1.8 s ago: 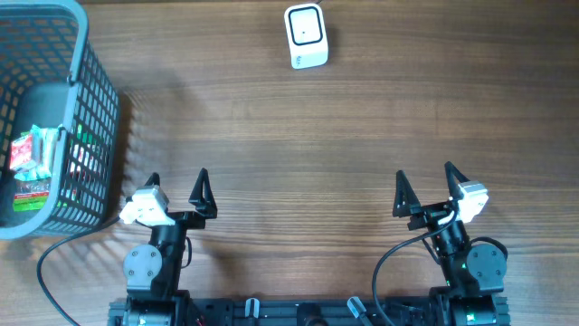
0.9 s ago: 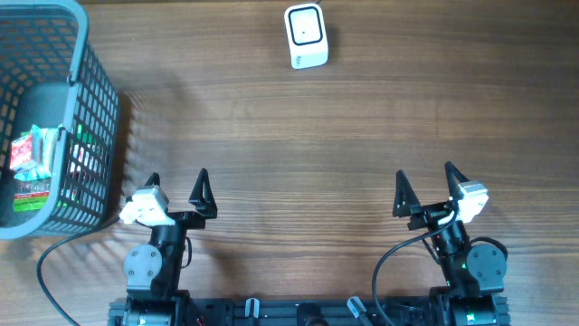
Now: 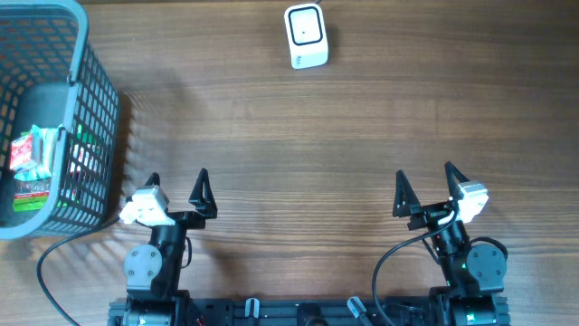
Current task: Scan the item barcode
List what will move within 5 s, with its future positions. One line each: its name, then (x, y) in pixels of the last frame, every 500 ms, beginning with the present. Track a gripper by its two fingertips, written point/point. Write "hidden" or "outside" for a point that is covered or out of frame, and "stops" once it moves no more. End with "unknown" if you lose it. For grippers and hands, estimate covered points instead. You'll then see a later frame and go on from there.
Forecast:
robot's left gripper: (159, 174)/(202, 171) (159, 174)/(202, 171) (159, 174)/(202, 171) (158, 174)/(202, 170) (152, 176)/(201, 173) (130, 80)/(189, 76) outside (27, 152)/(68, 127) (56, 148)/(88, 131) (64, 136)/(99, 122) (63, 136)/(99, 121)

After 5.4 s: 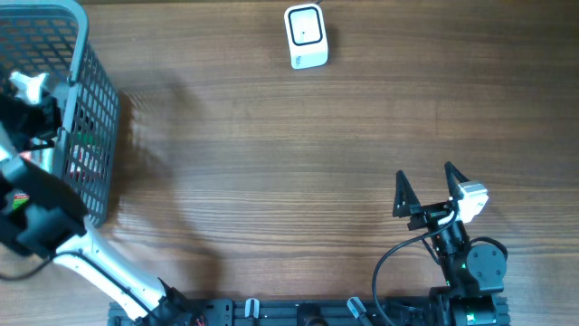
green-lidded jar: (80, 154) (80, 154) (80, 154) (79, 155) (78, 157) (88, 147) (115, 120) (176, 109) (287, 124) (349, 174) (350, 176)
robot's left gripper: (58, 142)/(94, 128) outside/(37, 151) (46, 134)/(81, 130) (76, 156)/(103, 152) (79, 156)/(103, 151) (18, 122)/(48, 119) outside/(36, 92) (170, 94)/(200, 95) (277, 119)/(300, 121) (342, 167)/(363, 174) (339, 170)/(378, 187)

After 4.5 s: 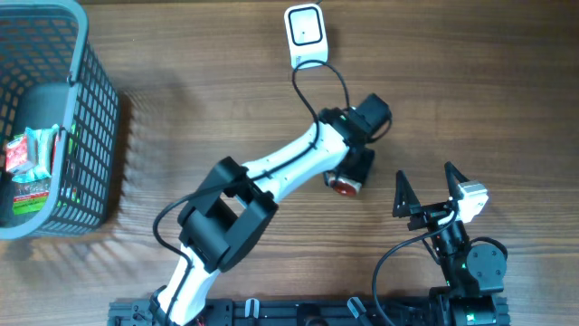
robot's left gripper: (342, 167)/(363, 174) (339, 170)/(378, 187) (328, 89)/(372, 109) outside outside outside/(9, 121) outside/(44, 126) (6, 142)/(52, 131) (10, 149)/(56, 138) (17, 150)/(61, 139) (23, 144)/(68, 134)

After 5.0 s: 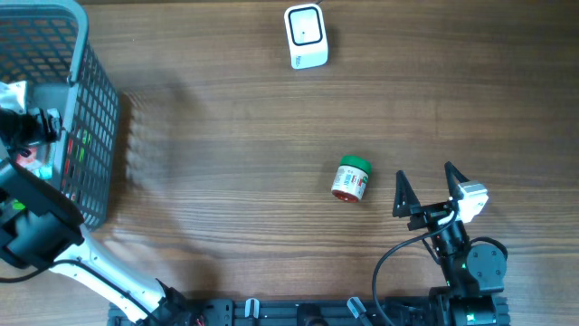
red stick sachet: (67, 163) (67, 163) (67, 163) (71, 162) (74, 161) (76, 162) (78, 163) (78, 163) (76, 162) (59, 151) (35, 122)
robot's left gripper: (23, 144)/(68, 134) (15, 144)/(61, 135) (21, 156)/(64, 148) (35, 157)/(75, 154) (41, 160)/(80, 159) (46, 163)/(85, 162) (48, 163)/(88, 163) (59, 164)/(85, 165) (72, 163)/(79, 164) (53, 156)/(59, 156) outside

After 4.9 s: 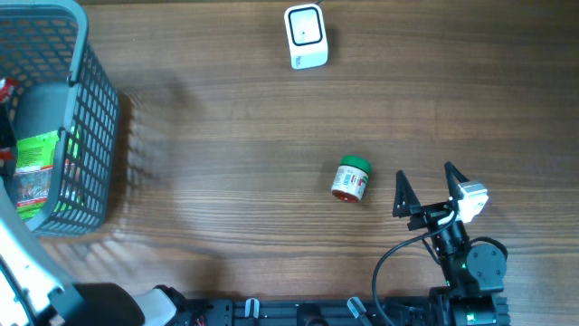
teal packet: hidden hidden (282, 121) (284, 139) (286, 157) stops
red stick sachet: (5, 120) (159, 131) (285, 145) (295, 168) (305, 190) (307, 195) stops
green snack bag: (44, 173) (44, 173) (44, 173) (44, 173) (44, 173) (44, 173) (44, 173) (43, 177) (111, 128) (167, 110) (205, 141)
robot's left gripper: outside (127, 99)/(137, 100) (276, 147)/(282, 150) (277, 129)/(308, 148) (74, 66)/(143, 69) (15, 155)/(65, 142) (27, 174)/(73, 161) (59, 179)/(59, 179) outside (210, 121)/(210, 121) (225, 155)/(244, 159)

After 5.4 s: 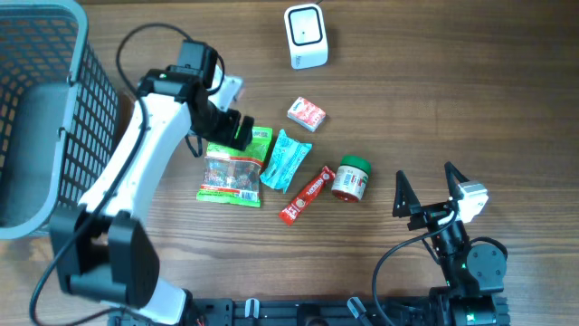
small pink box: (307, 113) (307, 113) (307, 113) (307, 113) (307, 113) (307, 113) (307, 113) (307, 113) (307, 113) (307, 118) (308, 135)
robot's left gripper: (207, 126)/(248, 138) (182, 110)/(226, 125) stops
robot's right gripper: (399, 172)/(444, 164) (399, 172)/(444, 164) (399, 172)/(444, 164) (399, 172)/(444, 164) (399, 182)/(440, 173) (397, 138)/(443, 149) (351, 145)/(387, 157) (343, 144)/(380, 155) (326, 113)/(329, 113) (311, 105)/(311, 105) (316, 149)/(317, 149)

